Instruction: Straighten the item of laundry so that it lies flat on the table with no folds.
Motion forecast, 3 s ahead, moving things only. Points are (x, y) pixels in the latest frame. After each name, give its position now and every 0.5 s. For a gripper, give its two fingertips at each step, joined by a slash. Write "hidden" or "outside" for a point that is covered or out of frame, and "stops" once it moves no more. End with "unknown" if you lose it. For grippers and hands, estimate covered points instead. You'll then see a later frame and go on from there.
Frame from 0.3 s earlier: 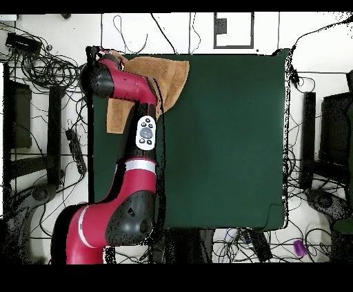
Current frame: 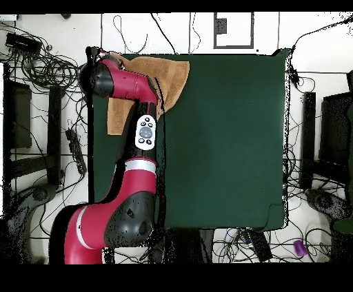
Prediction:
gripper: (110, 52)/(120, 59) (120, 67)/(130, 73) (130, 65)/(140, 72) (150, 61)/(159, 69) (170, 70)/(179, 78) (175, 81)/(184, 88) (171, 88)/(180, 95)

